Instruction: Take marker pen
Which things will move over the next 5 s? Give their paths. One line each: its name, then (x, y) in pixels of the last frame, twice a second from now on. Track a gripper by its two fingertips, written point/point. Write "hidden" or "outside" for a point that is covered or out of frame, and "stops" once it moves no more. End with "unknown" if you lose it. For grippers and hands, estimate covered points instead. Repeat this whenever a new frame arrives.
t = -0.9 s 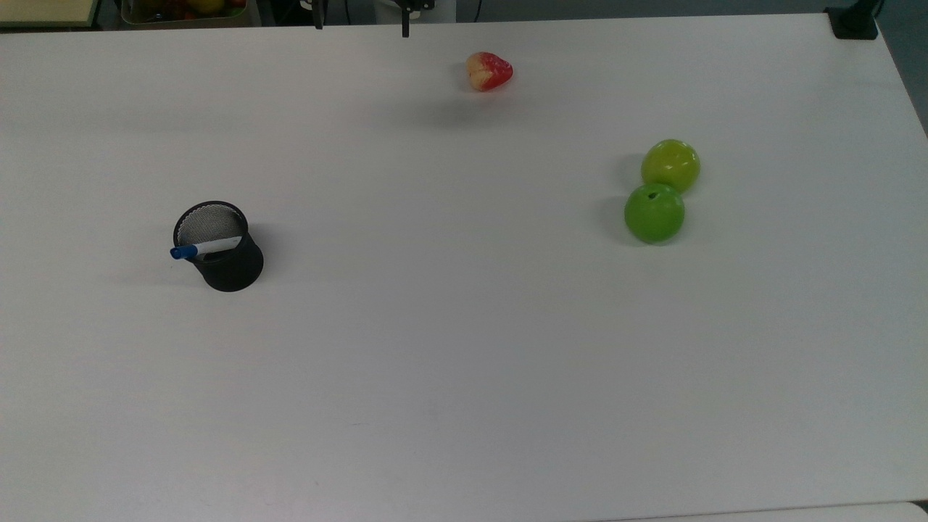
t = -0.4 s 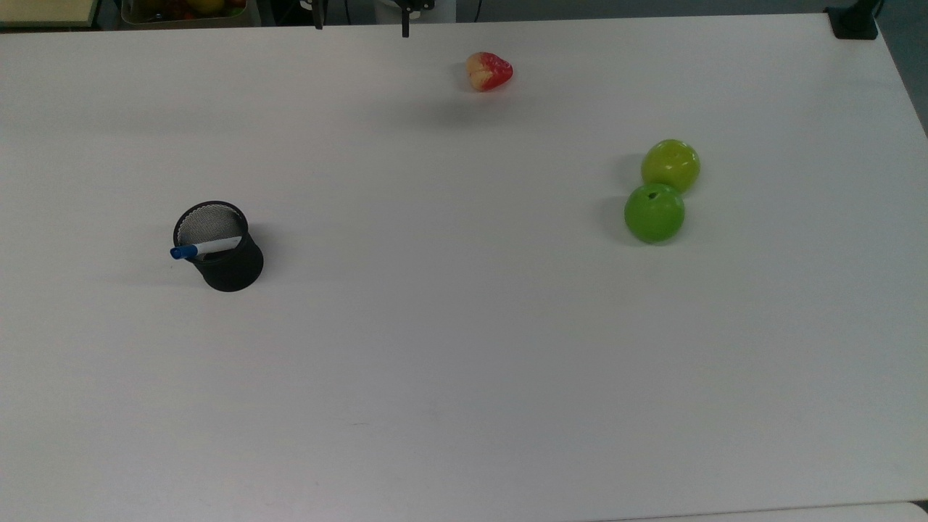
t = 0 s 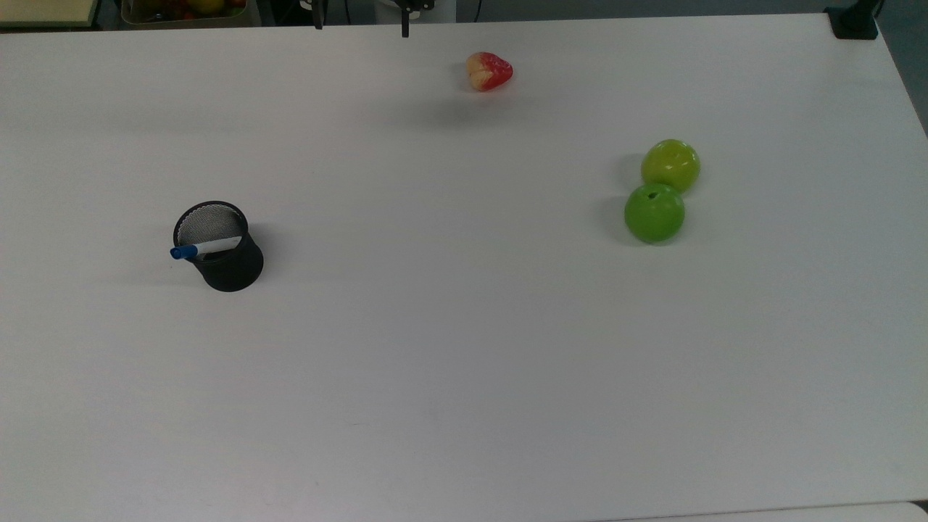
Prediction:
black mesh pen cup: (219, 246) (219, 246) (219, 246) (219, 246) (219, 246) (219, 246) (219, 246) (219, 246) (212, 245) (197, 241) (197, 241)
gripper: (323, 28)/(400, 34) (282, 28)/(358, 38) (211, 31)/(284, 47) (159, 102)/(231, 120) (132, 178)/(202, 198) (137, 233)/(202, 251) (152, 249)/(192, 261) (165, 257)/(193, 265) (169, 259)/(190, 265) stops

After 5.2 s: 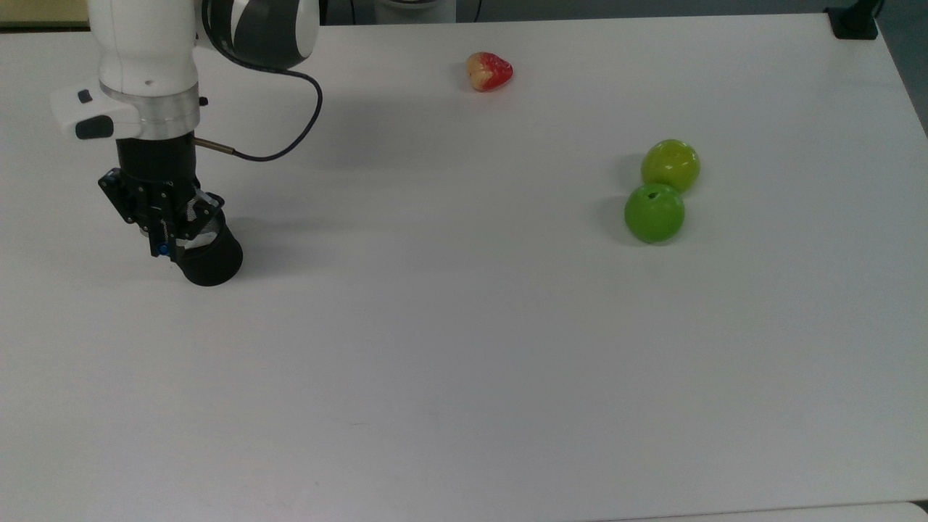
white marker with blue cap: (187, 242) (153, 212) (142, 187) (250, 186) (374, 169) (427, 137) (440, 132) (442, 161) (440, 190) (436, 208) (435, 212)
gripper: (161, 258)/(176, 262) (118, 215)/(135, 220) (99, 181)/(117, 186) (218, 183)/(237, 186) (358, 172)/(376, 174) (417, 146)/(433, 147) (433, 151)/(448, 152) (434, 191)/(448, 192) (433, 213)/(446, 214) (425, 213)/(450, 215) (403, 208)/(467, 213)

